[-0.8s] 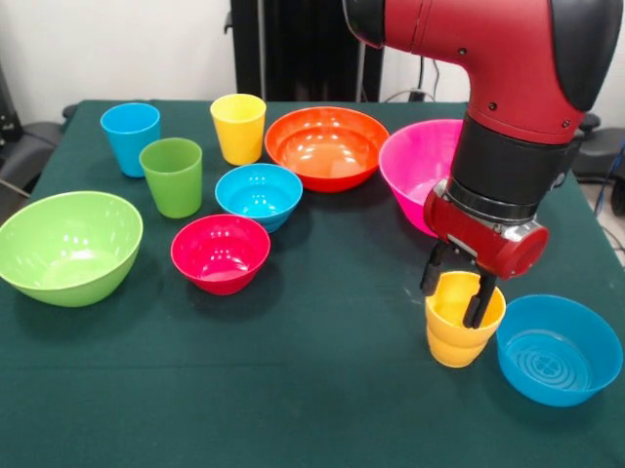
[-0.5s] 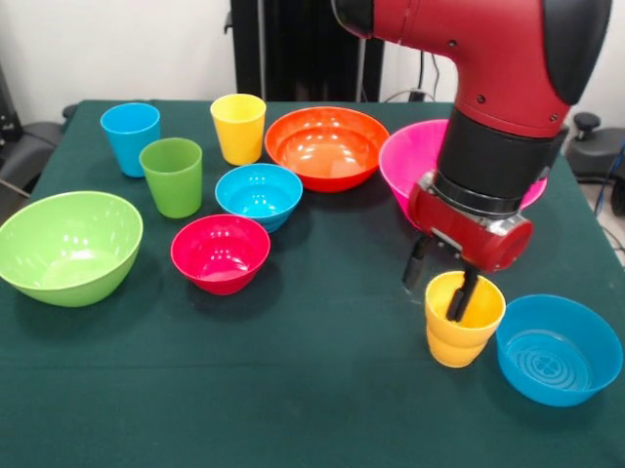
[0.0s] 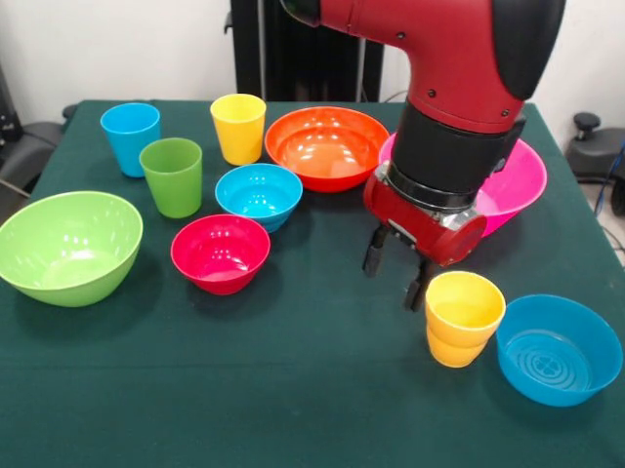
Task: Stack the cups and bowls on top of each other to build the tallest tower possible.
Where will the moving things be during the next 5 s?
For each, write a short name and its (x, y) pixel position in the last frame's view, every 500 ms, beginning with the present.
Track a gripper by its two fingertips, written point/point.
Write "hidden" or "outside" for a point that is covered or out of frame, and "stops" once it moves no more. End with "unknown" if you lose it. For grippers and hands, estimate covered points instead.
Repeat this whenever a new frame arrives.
yellow ridged cup: (464, 318) (464, 318) (464, 318) (465, 318) (466, 318) (466, 318) (466, 318) (466, 318) (466, 318) (453, 319) (440, 316)
gripper: (406, 309)/(376, 283) (412, 314)/(380, 290) (434, 326)/(400, 302) (446, 328)/(411, 306) (455, 327)/(418, 306) (457, 316)/(419, 295) (471, 315)/(431, 295) (471, 309)/(432, 290) (449, 307)/(411, 288) (425, 295)/(390, 277) (410, 289)/(377, 272)

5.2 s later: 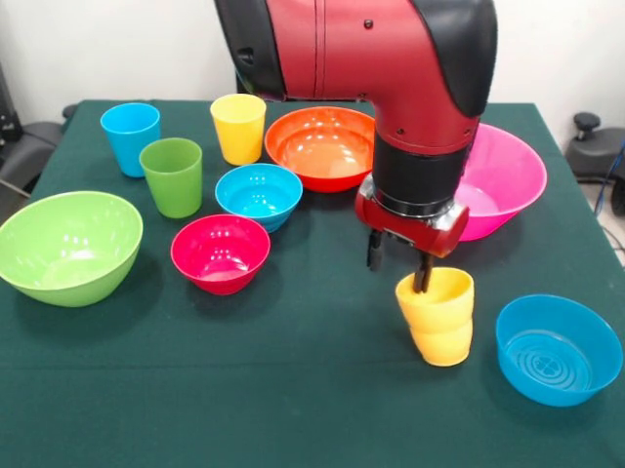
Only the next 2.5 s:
yellow ridged cup: (436, 315) (452, 323) (464, 315) (495, 316) (495, 313) (485, 309)
wide flat-bottomed blue bowl: (559, 350) (559, 350) (567, 349) (603, 344) stops
gripper: (416, 292)/(382, 276) (441, 305)/(406, 291) (474, 310)/(438, 298) (465, 302)/(465, 302) (467, 301)/(467, 301) (455, 301)/(455, 301)

